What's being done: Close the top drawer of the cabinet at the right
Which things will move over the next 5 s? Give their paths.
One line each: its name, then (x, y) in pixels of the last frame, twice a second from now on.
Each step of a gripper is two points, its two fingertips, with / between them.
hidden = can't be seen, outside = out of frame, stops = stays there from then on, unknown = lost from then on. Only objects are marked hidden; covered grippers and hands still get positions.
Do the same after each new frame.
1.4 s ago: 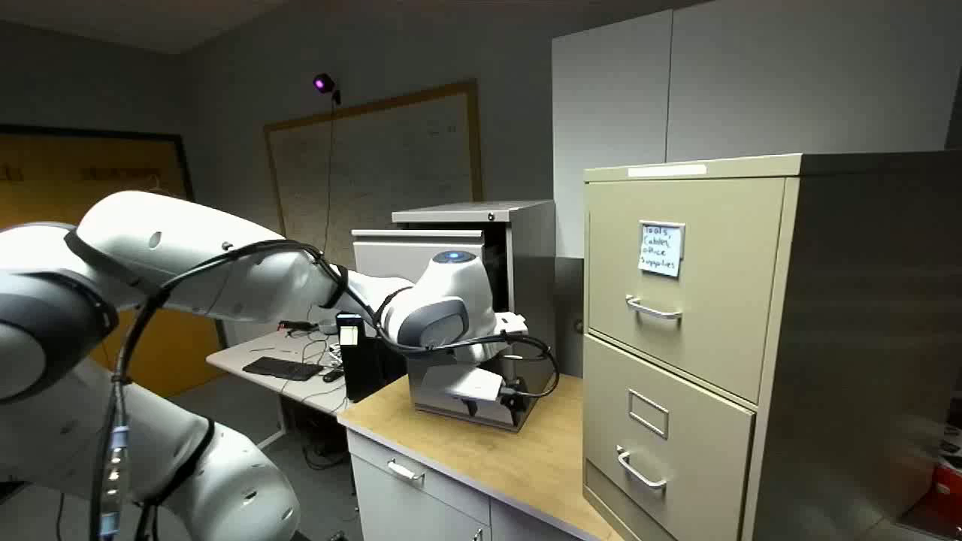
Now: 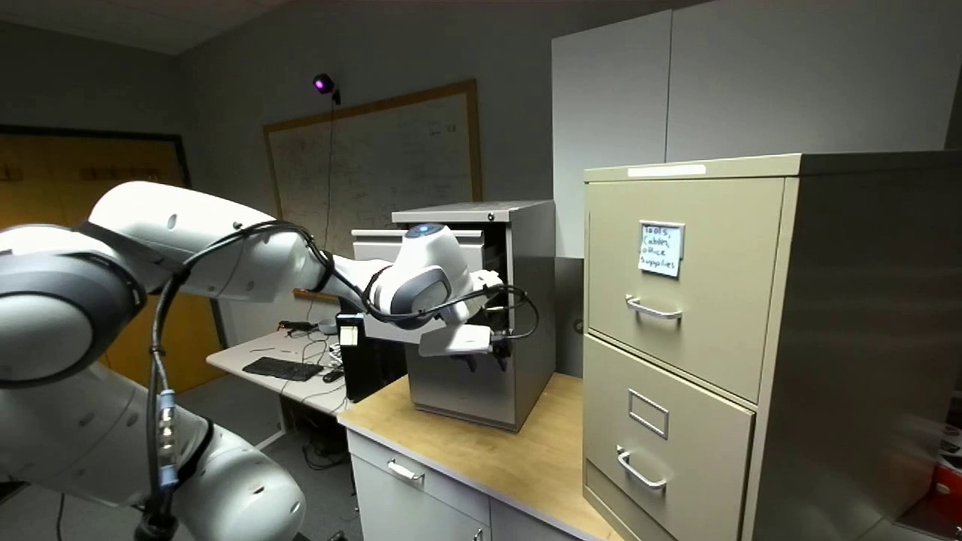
gripper: (506, 367)/(476, 369) (479, 319)/(471, 320) (457, 294)/(456, 294) (437, 261)/(436, 261) (432, 239)/(432, 239) (436, 236)/(436, 236) (441, 224)/(441, 224) (457, 222)/(457, 222) (473, 199)/(473, 199) (498, 216)/(498, 216) (489, 264)/(489, 263)

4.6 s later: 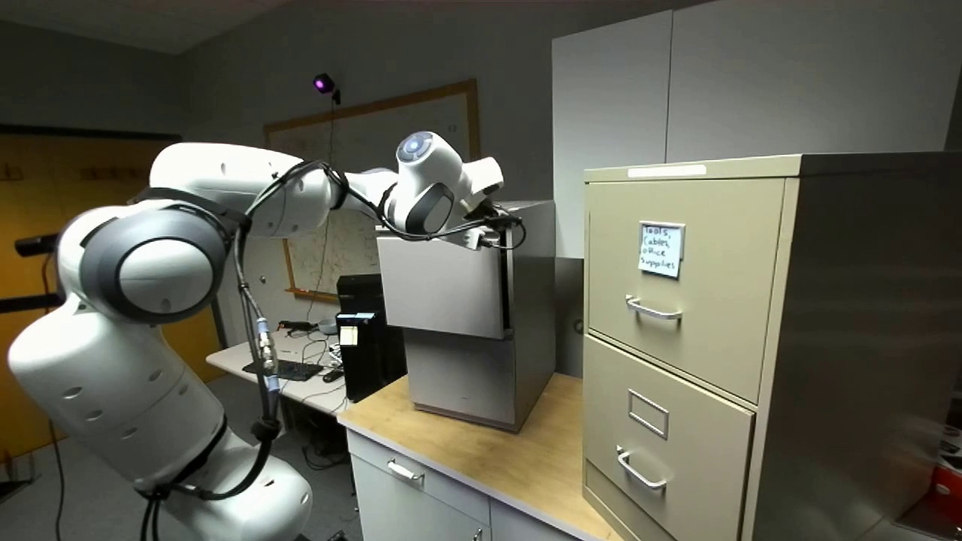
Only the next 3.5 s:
gripper: (500, 229)/(500, 229) (483, 265)/(482, 265) (450, 254)/(450, 253) (436, 247)/(436, 247) (430, 234)/(430, 234) (435, 231)/(435, 231) (442, 236)/(442, 236) (450, 232)/(450, 232)

